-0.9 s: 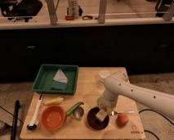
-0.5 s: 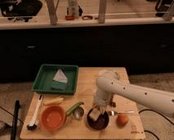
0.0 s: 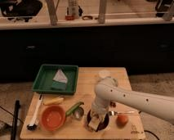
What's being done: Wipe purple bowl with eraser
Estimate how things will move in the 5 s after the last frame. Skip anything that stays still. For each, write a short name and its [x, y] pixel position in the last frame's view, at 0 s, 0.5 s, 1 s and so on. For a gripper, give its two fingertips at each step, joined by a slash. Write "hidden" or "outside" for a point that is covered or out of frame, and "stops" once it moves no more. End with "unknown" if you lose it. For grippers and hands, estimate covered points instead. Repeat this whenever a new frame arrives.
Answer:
wooden block eraser: [95, 123] [102, 122] [98, 116] [88, 121] [94, 122] [94, 119] stops
robot's right gripper: [97, 120]/[95, 119] [104, 119]/[103, 118] [100, 113]/[99, 112] [90, 118]/[89, 117] [96, 119]/[95, 118] [97, 116]/[96, 115] stops

